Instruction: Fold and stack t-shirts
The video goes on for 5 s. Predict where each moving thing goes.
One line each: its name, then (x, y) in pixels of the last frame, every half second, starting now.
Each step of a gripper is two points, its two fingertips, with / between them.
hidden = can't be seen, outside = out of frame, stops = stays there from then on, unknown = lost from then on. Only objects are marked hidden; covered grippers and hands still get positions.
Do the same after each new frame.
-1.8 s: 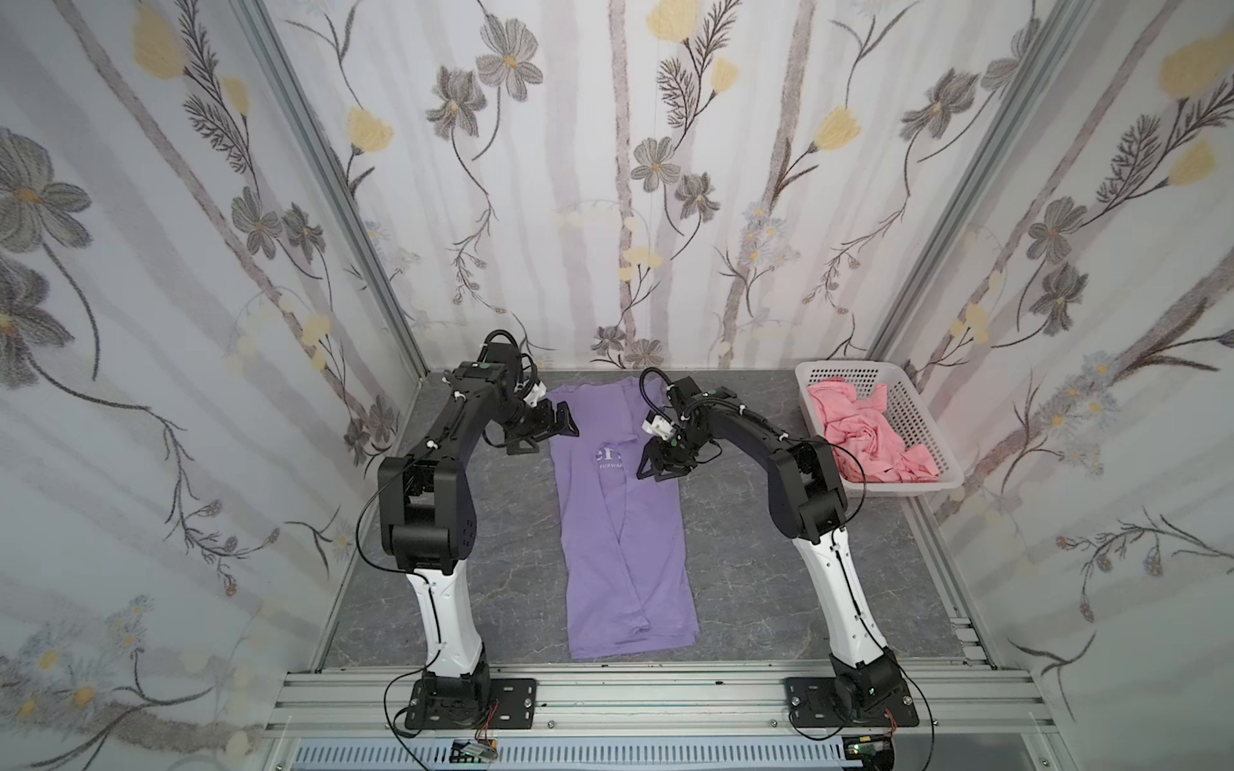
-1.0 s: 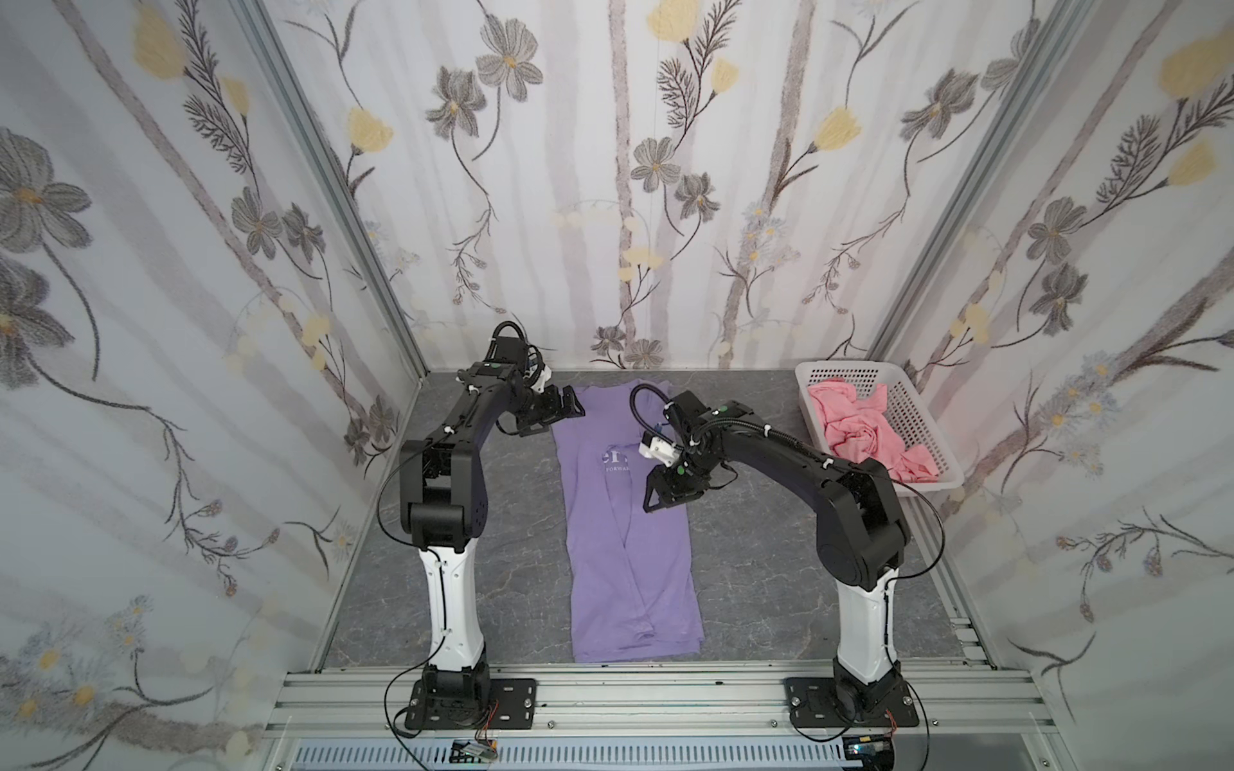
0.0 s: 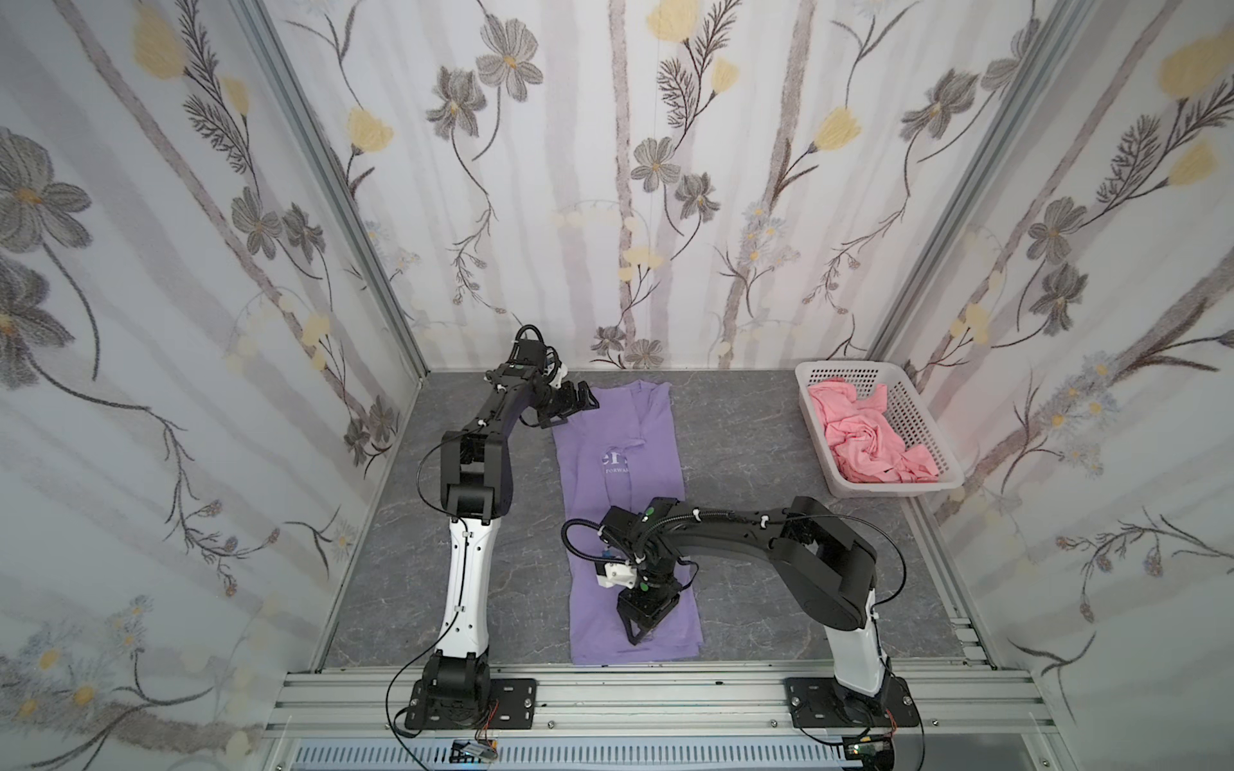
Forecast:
purple t-shirt: (627, 528) (627, 532) (631, 539) (635, 546) (636, 549) (636, 549) (641, 546) (654, 516) stops
robot's left gripper: (568, 418)/(598, 404) (569, 419)/(599, 405) (567, 417)/(598, 404) (566, 413)/(597, 400) (567, 406)/(598, 393) (568, 381)/(600, 363) (563, 403)/(598, 385) (567, 410)/(602, 393) (571, 457)/(607, 442) (584, 522)/(621, 508) (595, 570)/(632, 556)
robot's right gripper: (634, 643)/(650, 628) (645, 636)/(647, 635) (651, 645)/(652, 644) (658, 667)/(659, 666) (638, 606)/(654, 596) (626, 459)/(641, 456) (616, 458)/(629, 460) (647, 425)/(662, 430) (666, 419)/(681, 422) (726, 530)/(745, 531) (721, 596)/(741, 595)

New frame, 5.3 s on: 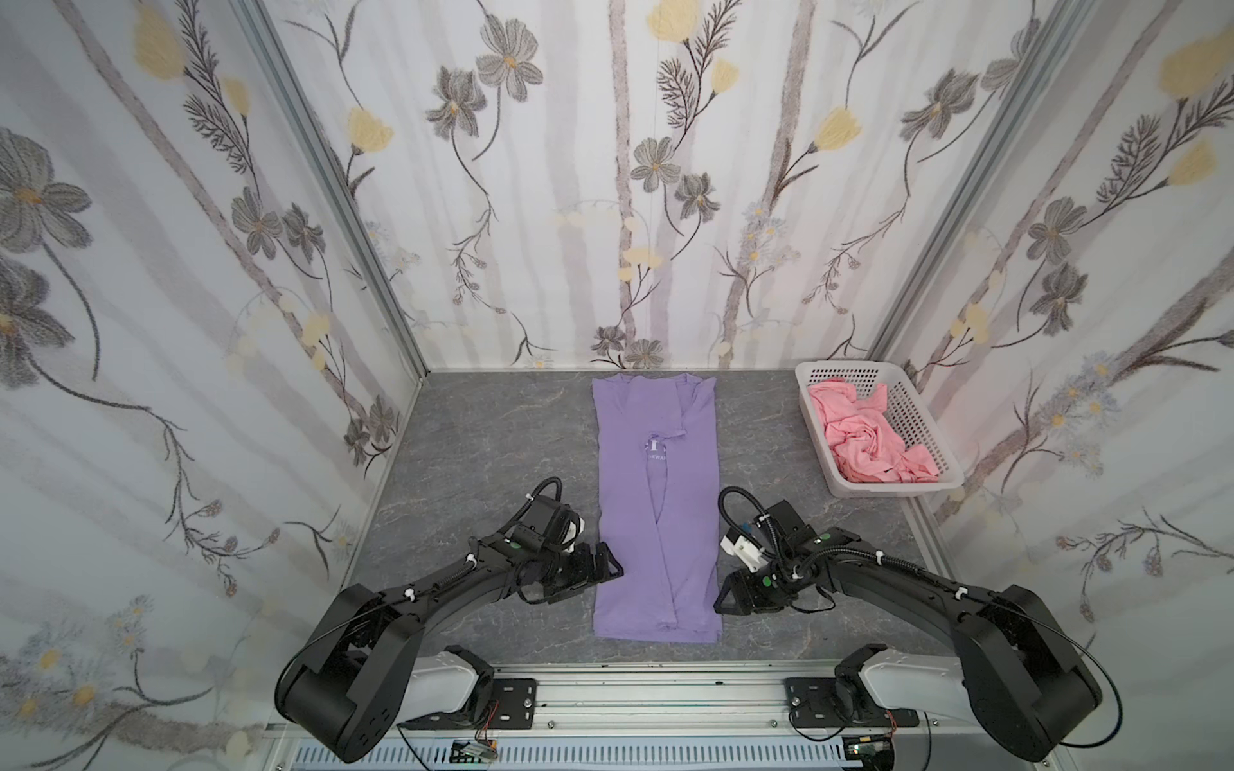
purple t-shirt: (657, 509) (657, 509) (653, 510) (654, 509) (656, 512) (658, 507) (661, 483) (661, 473) stops
robot's left gripper: (583, 588)/(621, 571) (584, 596)/(620, 578) (581, 610)/(614, 592) (585, 616)/(611, 602) (595, 615)/(597, 614) (598, 601)/(599, 600) (600, 542)/(601, 541) (601, 495)/(603, 494) (609, 462)/(612, 461) (587, 448)/(626, 436) (585, 448)/(624, 436)
robot's right gripper: (717, 611)/(736, 609) (697, 619)/(715, 617) (698, 621)/(699, 621) (700, 616)/(701, 616) (701, 617)/(702, 617) (709, 629)/(710, 629) (715, 570)/(717, 570) (712, 514)/(714, 514) (702, 481)/(704, 481) (702, 464)/(714, 464) (675, 518)/(687, 517)

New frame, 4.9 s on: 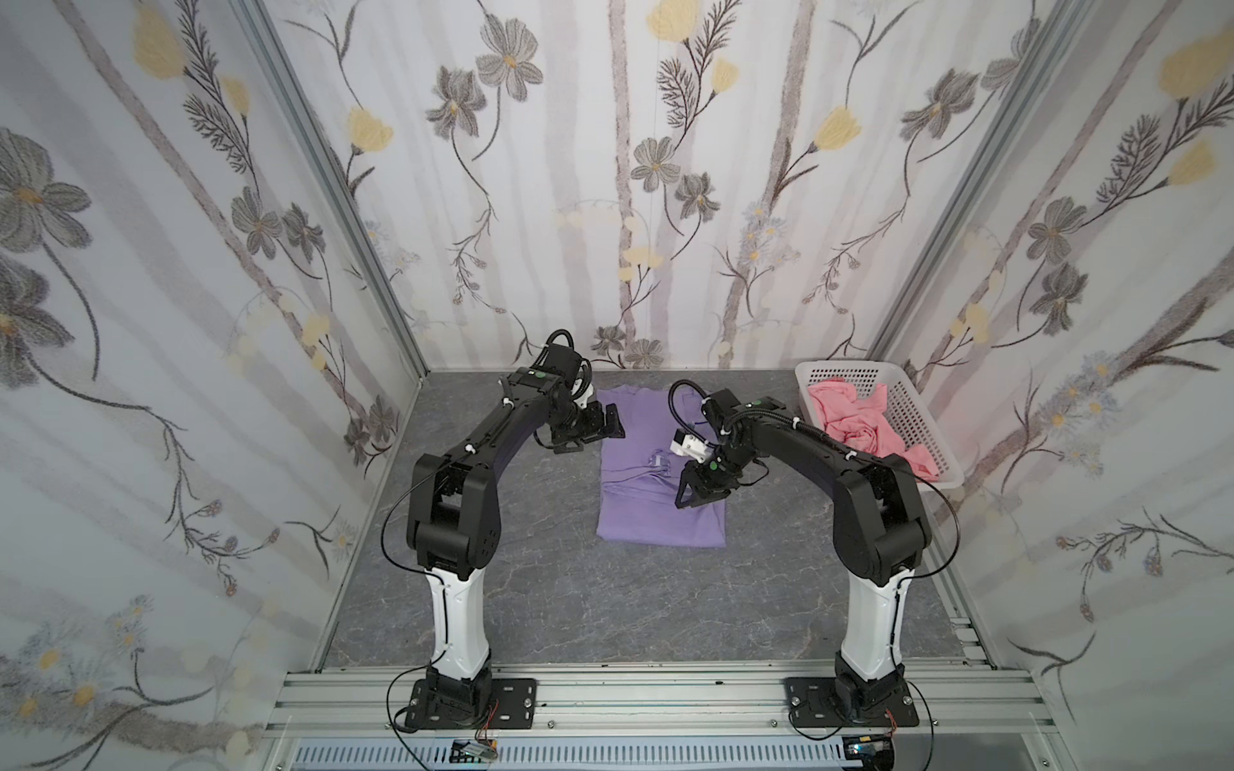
robot's left gripper: (585, 446)/(624, 434) (583, 450)/(623, 438) (581, 456)/(621, 444) (584, 468)/(623, 455) (585, 475)/(624, 462) (581, 476)/(621, 463) (578, 479)/(618, 466) (590, 504)/(628, 491) (610, 477)/(645, 464) (616, 485)/(652, 472) (628, 428)/(662, 419)
robot's right gripper: (678, 505)/(689, 504) (674, 517)/(687, 515) (673, 469)/(686, 467) (678, 424)/(692, 424) (665, 496)/(678, 495) (643, 496)/(654, 493) (650, 445)/(662, 442) (690, 406)/(703, 405) (707, 423)/(721, 422) (708, 428)/(722, 427) (709, 435)/(723, 433)

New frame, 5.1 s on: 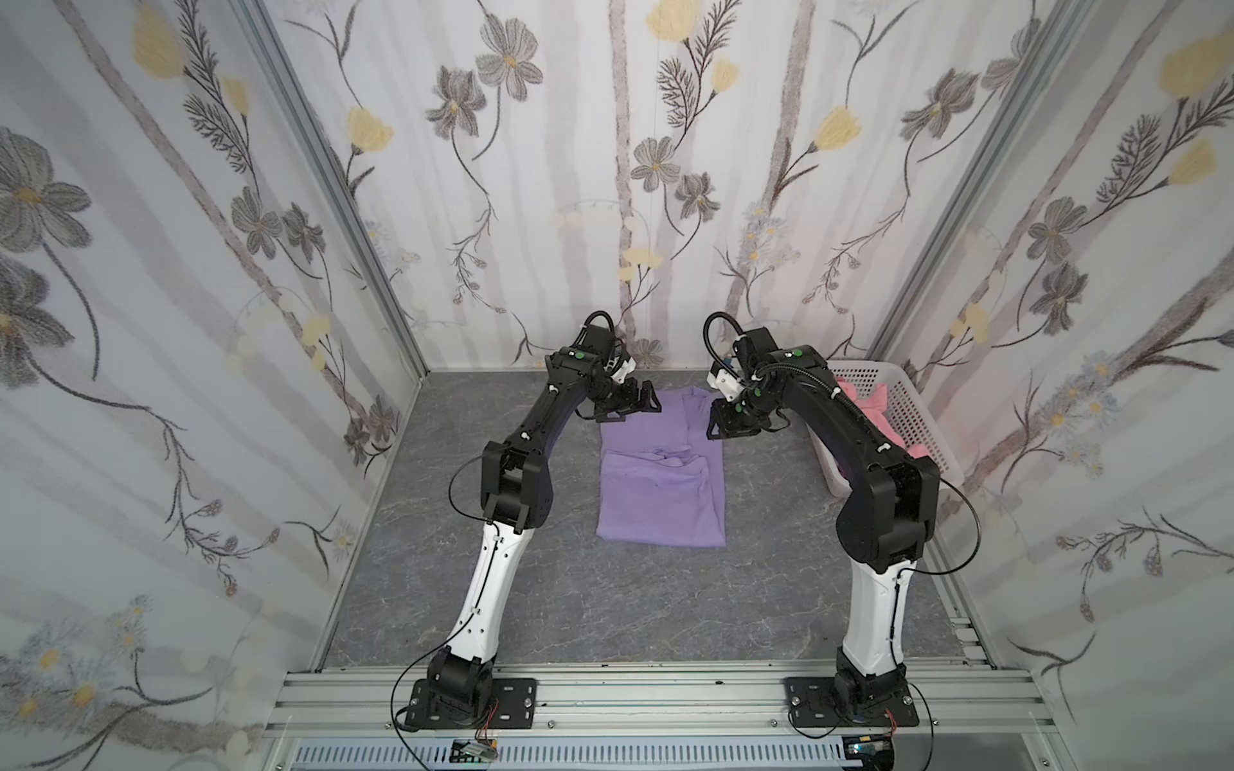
robot's left gripper: (627, 417)/(661, 409) (616, 433)/(652, 422) (632, 479)/(667, 465) (629, 489)/(665, 475) (630, 486)/(665, 473) (628, 488)/(664, 476) (632, 477)/(668, 465) (633, 480)/(669, 468) (632, 485)/(668, 473) (630, 453)/(668, 445) (592, 517)/(633, 510)
robot's right gripper: (708, 436)/(723, 435) (702, 457)/(716, 454) (694, 454)/(707, 450) (688, 470)/(701, 466) (695, 461)/(697, 461) (703, 430)/(705, 429) (695, 468)/(711, 463) (698, 468)/(699, 467) (705, 446)/(706, 446) (706, 455)/(720, 450) (729, 501)/(735, 499)

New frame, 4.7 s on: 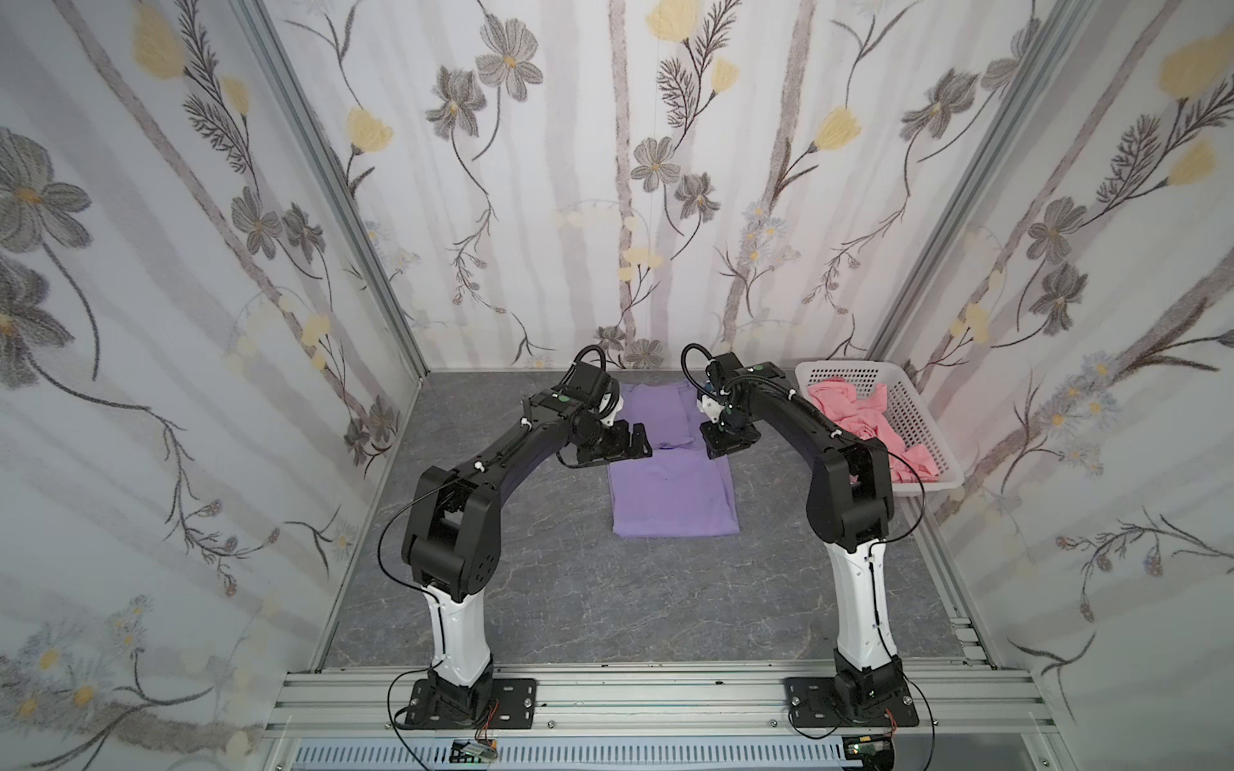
purple t-shirt: (669, 463) (666, 462) (664, 461) (661, 461) (661, 461) (662, 461) (667, 475) (666, 495) (662, 490) (663, 481) (665, 473)
robot's left gripper: (612, 459)/(652, 453) (595, 521)/(635, 513) (606, 518)/(643, 508) (609, 516)/(647, 506) (609, 519)/(646, 509) (615, 535)/(626, 532) (621, 528)/(623, 528) (599, 517)/(601, 516) (605, 473)/(607, 473) (605, 442)/(607, 441) (589, 410)/(628, 403)
robot's right gripper: (711, 456)/(725, 452) (731, 520)/(737, 518) (728, 527)/(744, 524) (715, 531)/(731, 530) (718, 531)/(720, 531) (719, 530)/(720, 530) (717, 537)/(718, 537) (731, 558)/(732, 557) (728, 486)/(729, 486) (717, 448)/(718, 449) (706, 435)/(718, 438)

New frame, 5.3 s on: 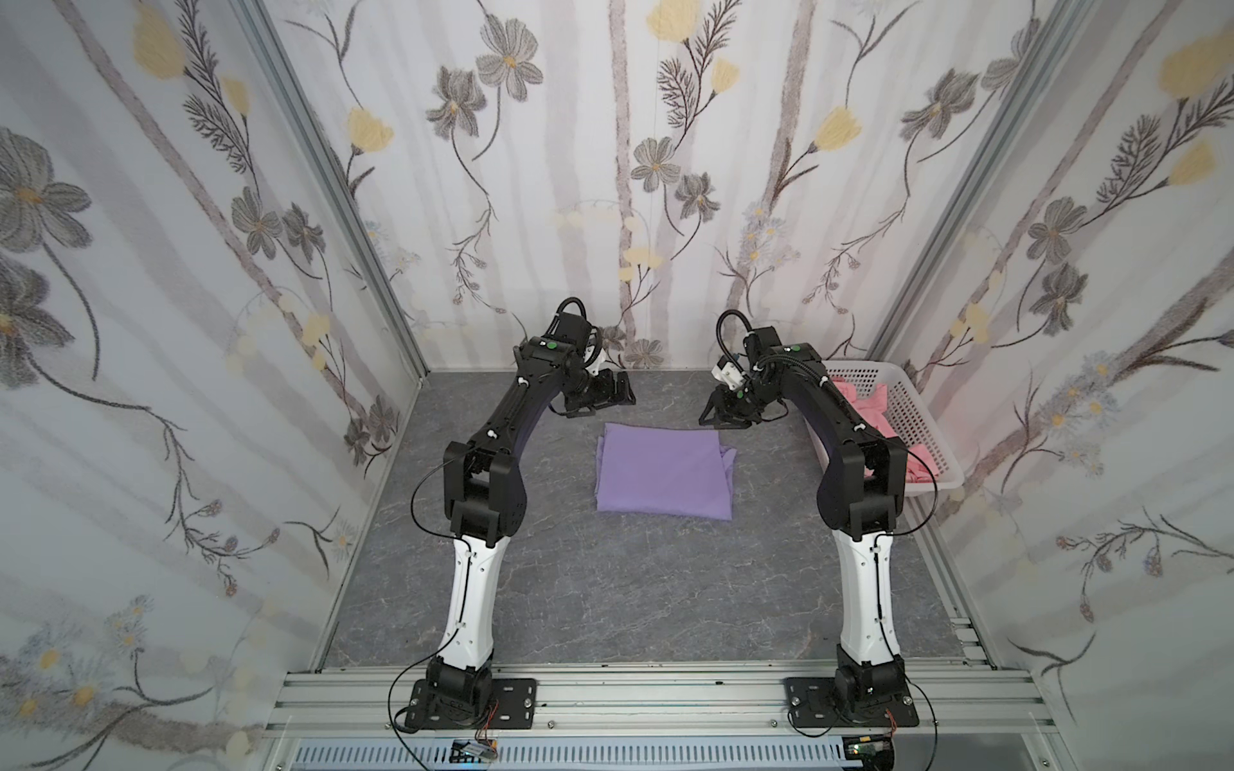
purple t-shirt: (665, 472) (665, 472) (665, 473) (609, 459) (521, 436) (512, 437) (509, 436) (485, 422) (467, 412) stops
robot's left gripper: (597, 411)/(636, 401) (580, 490)/(619, 480) (612, 470)/(635, 463) (580, 439)/(583, 438) (435, 416)/(480, 414) (547, 427)/(582, 411) (525, 452)/(564, 441) (474, 435)/(515, 430) (442, 408)/(481, 396) (452, 408)/(492, 390) (467, 484)/(509, 470)
robot's right gripper: (701, 423)/(714, 426) (723, 403)/(738, 405) (747, 418)/(763, 420) (751, 424)/(768, 426) (747, 420)/(764, 422) (743, 428)/(759, 431) (744, 442)/(760, 445) (743, 438)/(760, 442) (744, 440)/(762, 444) (789, 426)/(816, 425) (798, 473)/(847, 475)

